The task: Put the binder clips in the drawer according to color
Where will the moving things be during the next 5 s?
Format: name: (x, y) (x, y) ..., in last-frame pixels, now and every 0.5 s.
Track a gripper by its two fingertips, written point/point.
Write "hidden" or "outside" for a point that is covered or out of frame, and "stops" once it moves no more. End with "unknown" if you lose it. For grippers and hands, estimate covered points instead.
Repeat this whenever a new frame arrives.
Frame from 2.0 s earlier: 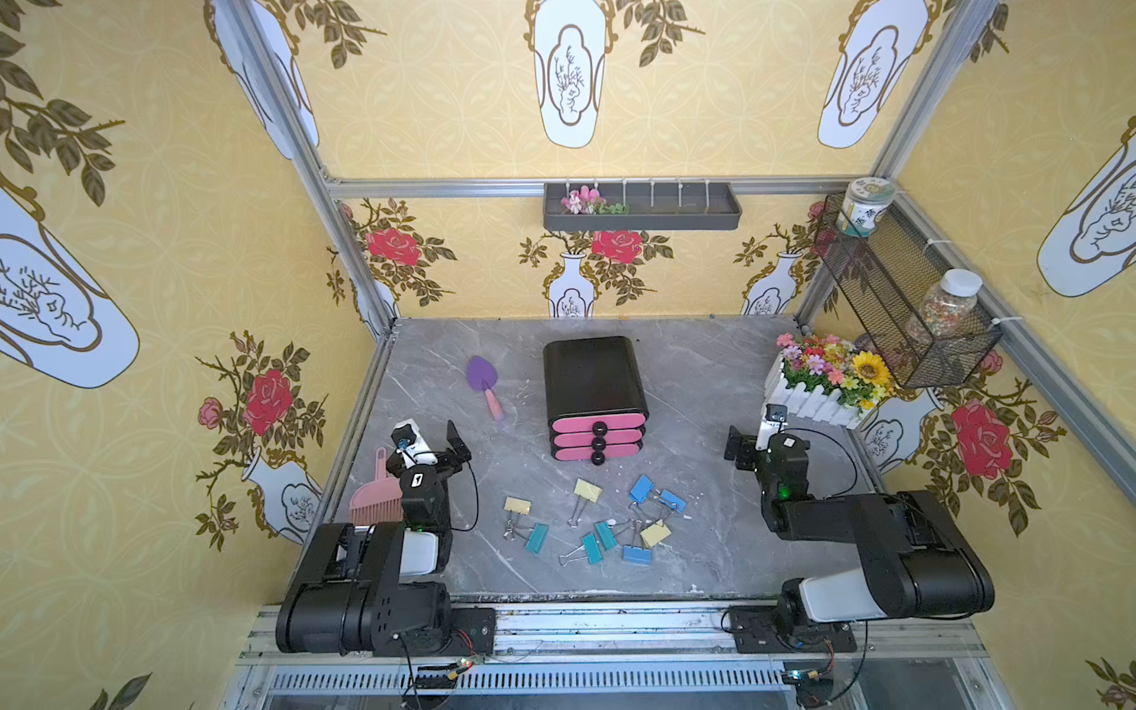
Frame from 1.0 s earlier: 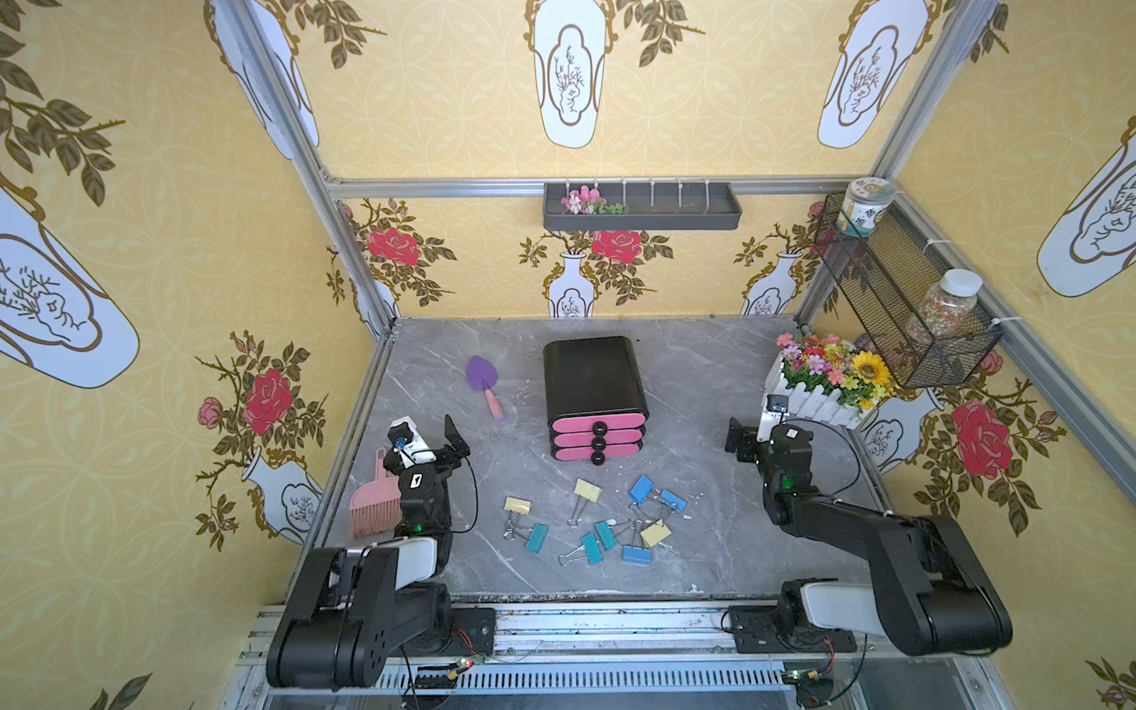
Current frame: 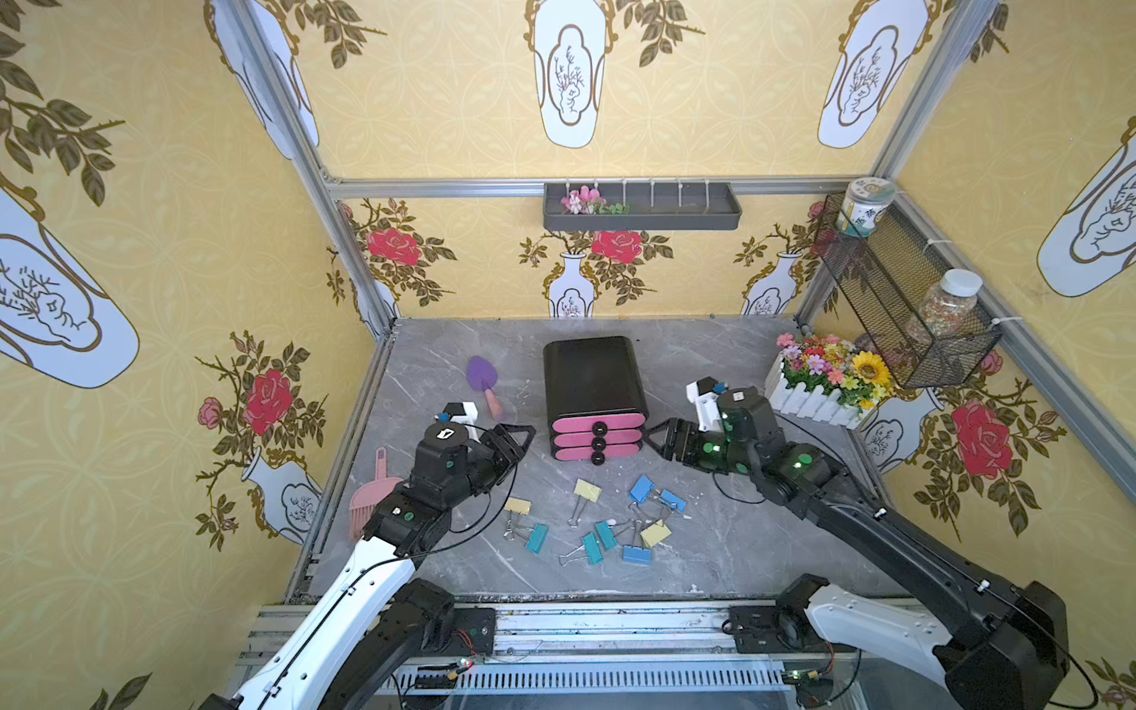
robot's left gripper: (521, 446)/(534, 430) (547, 473)/(558, 454) (548, 474)/(558, 455) (548, 475)/(559, 455) (547, 478)/(558, 458) (547, 478)/(557, 457) (537, 478)/(546, 458) (520, 500)/(533, 478) (513, 510)/(533, 493) (499, 519)/(527, 501) (505, 510)/(538, 496)
robot's right gripper: (642, 435)/(666, 444) (587, 441)/(607, 446) (590, 437)/(608, 441) (590, 425)/(605, 429) (589, 426)/(601, 429) (593, 453)/(605, 455) (591, 469)/(603, 471) (586, 469)/(611, 473) (578, 492)/(614, 486) (602, 499)/(639, 486) (607, 497)/(646, 485)

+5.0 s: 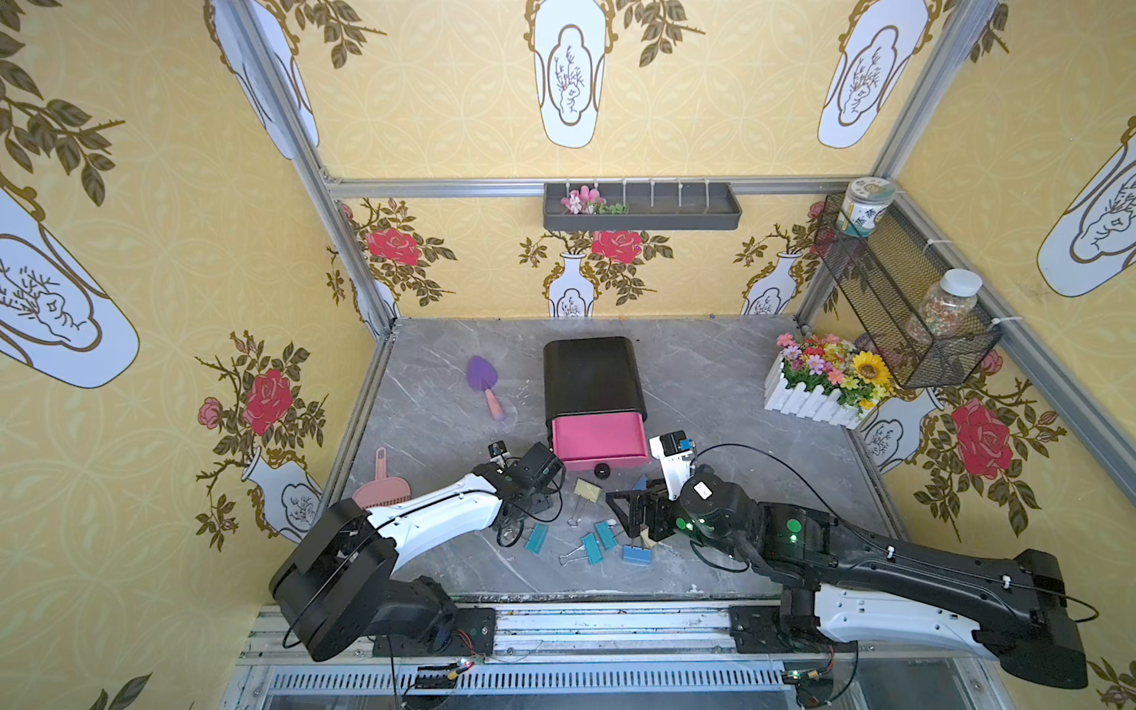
yellow binder clip: hidden hidden hidden hidden hidden hidden hidden hidden hidden (522, 495) (524, 465)
robot's left gripper: (505, 510)/(538, 496) (506, 515)/(537, 504) (512, 506)/(525, 502) (494, 508)/(528, 495) (495, 509)/(530, 495) (499, 501)/(534, 486) (505, 501)/(542, 487) (506, 499)/(536, 488) (506, 497)/(527, 489) (505, 487)/(528, 478) (508, 455)/(532, 445)
robot's right gripper: (607, 497)/(646, 485) (606, 494)/(645, 483) (623, 484)/(663, 474) (628, 483)/(669, 473) (628, 484)/(668, 473) (630, 484)/(670, 473) (631, 482)/(671, 472) (633, 481)/(673, 471) (634, 478)/(675, 469) (636, 474)/(676, 464) (639, 467)/(680, 457)

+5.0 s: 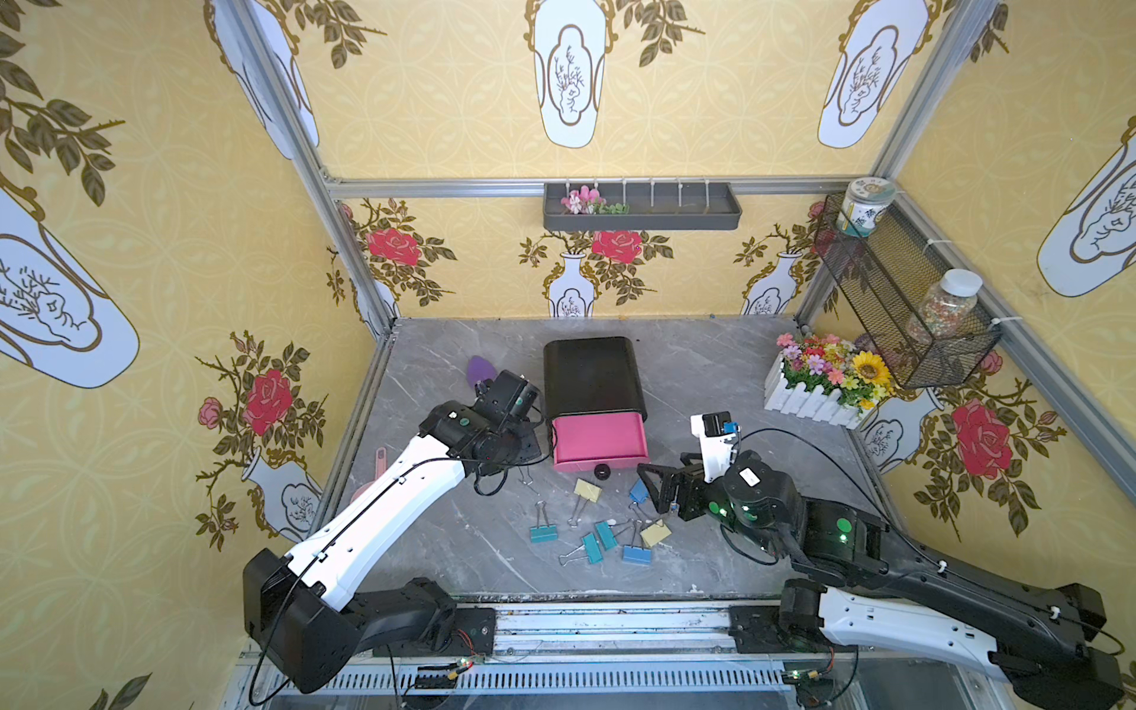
yellow binder clip: (524, 465) (553, 444) (583, 422) (596, 421) stops
robot's left gripper: (508, 455)/(532, 445) (543, 398)/(567, 387) (574, 392)/(597, 384) (582, 401)/(606, 395) (585, 408)/(609, 403) (585, 419)/(609, 414) (580, 420)/(610, 414) (570, 413)/(600, 406) (516, 459)/(542, 444) (510, 502)/(531, 482) (518, 499)/(539, 480)
robot's right gripper: (639, 467)/(680, 457) (646, 466)/(687, 456) (659, 466)/(700, 456) (672, 467)/(713, 458) (672, 466)/(714, 457) (673, 464)/(715, 456) (674, 463)/(717, 455) (668, 467)/(710, 458) (667, 515)/(705, 514) (655, 544)/(696, 541) (640, 537)/(673, 529)

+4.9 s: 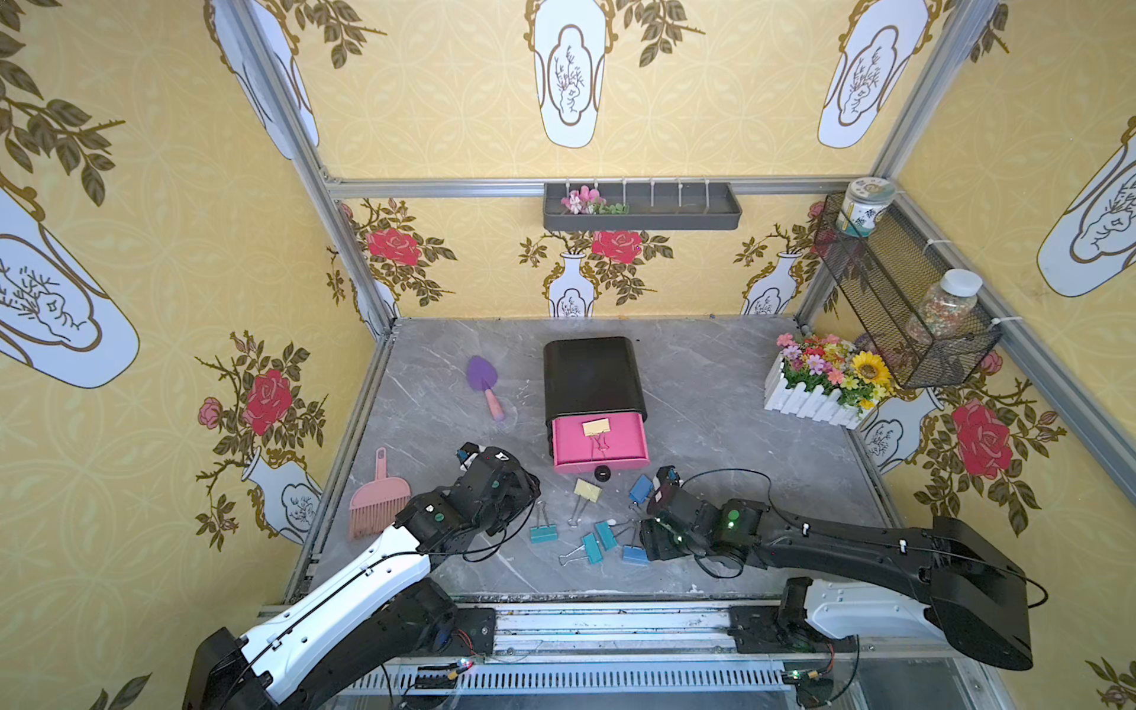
yellow binder clip: hidden hidden hidden (653, 527) (633, 499) (613, 472) (593, 444) stops
robot's left gripper: (517, 500)/(538, 480) (520, 499)/(541, 480) (523, 496)/(544, 477) (527, 488)/(549, 469) (527, 481)/(548, 463) (525, 483)/(546, 464) (521, 487)/(542, 468) (524, 500)/(543, 479) (533, 515)/(547, 494) (548, 519)/(561, 495) (571, 525)/(595, 515)
robot's right gripper: (641, 538)/(677, 530) (638, 538)/(668, 530) (642, 540)/(668, 533) (648, 531)/(671, 524) (680, 504)/(704, 500) (636, 468)/(659, 457) (588, 457)/(607, 444) (586, 447)/(610, 429) (611, 435)/(640, 420) (657, 474)/(680, 471) (665, 482)/(689, 482)

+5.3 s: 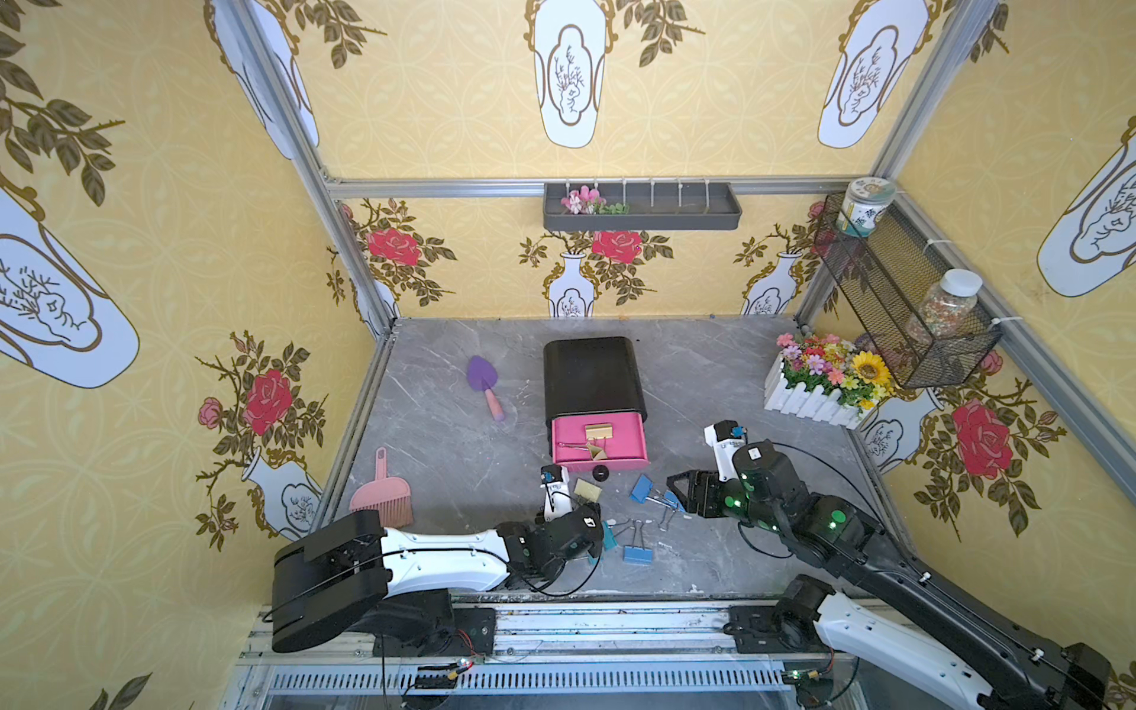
teal binder clip: (589, 548) (590, 550) (591, 552) (591, 552) hidden hidden hidden (591, 552) (605, 549) (613, 545) (612, 542)
robot's left gripper: (570, 511)/(599, 507) (575, 509)/(605, 509) (579, 502)/(611, 503) (591, 498)/(606, 499) (606, 516)/(607, 516) (587, 522)/(608, 522) (533, 523)/(556, 515) stops
robot's right gripper: (668, 481)/(694, 481) (665, 483)/(692, 483) (665, 481)/(696, 481) (669, 482)/(700, 483) (670, 483)/(701, 484) (643, 517)/(672, 513) (586, 514)/(609, 509) (589, 541)/(607, 536) (606, 535)/(620, 534) (619, 528)/(645, 523) (577, 517)/(613, 500)

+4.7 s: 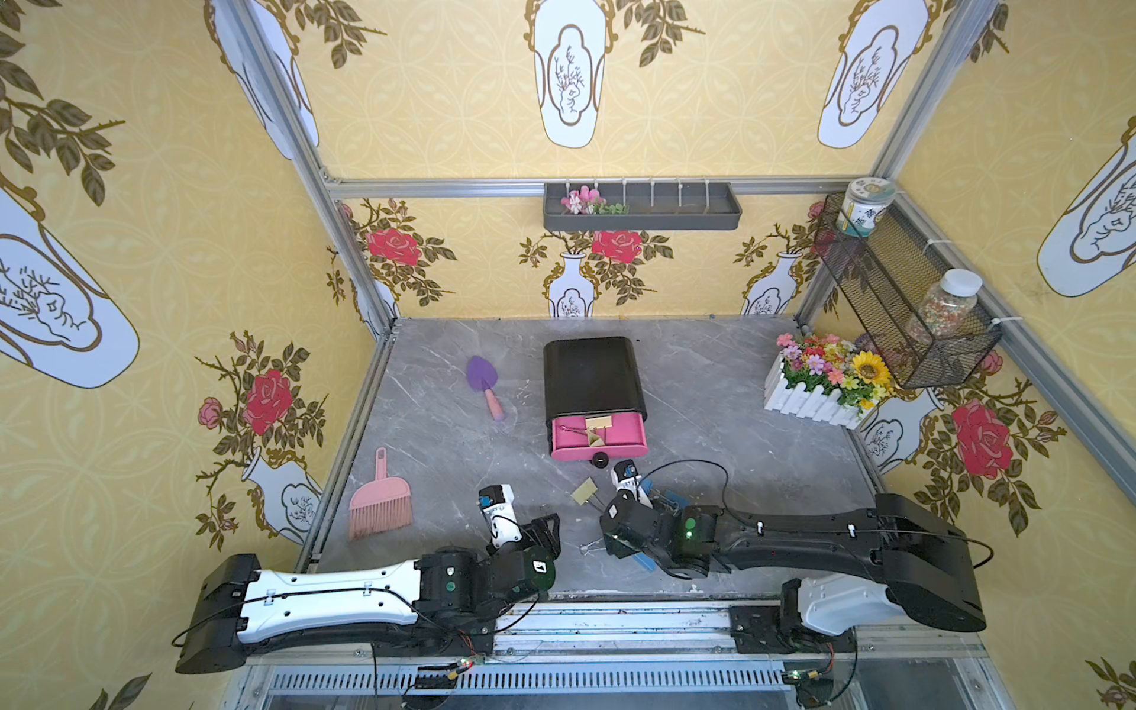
yellow binder clip: (586, 493) hidden hidden (573, 501) (573, 501) hidden hidden (564, 509) hidden hidden hidden
robot's right gripper: (601, 523)/(633, 513) (572, 513)/(607, 494) (571, 505)/(595, 493) (573, 513)/(585, 506) (566, 513)/(588, 502) (559, 505)/(588, 494) (567, 501)/(580, 496) (558, 518)/(585, 507) (547, 508)/(580, 496) (555, 504)/(577, 497) (556, 519)/(579, 509)

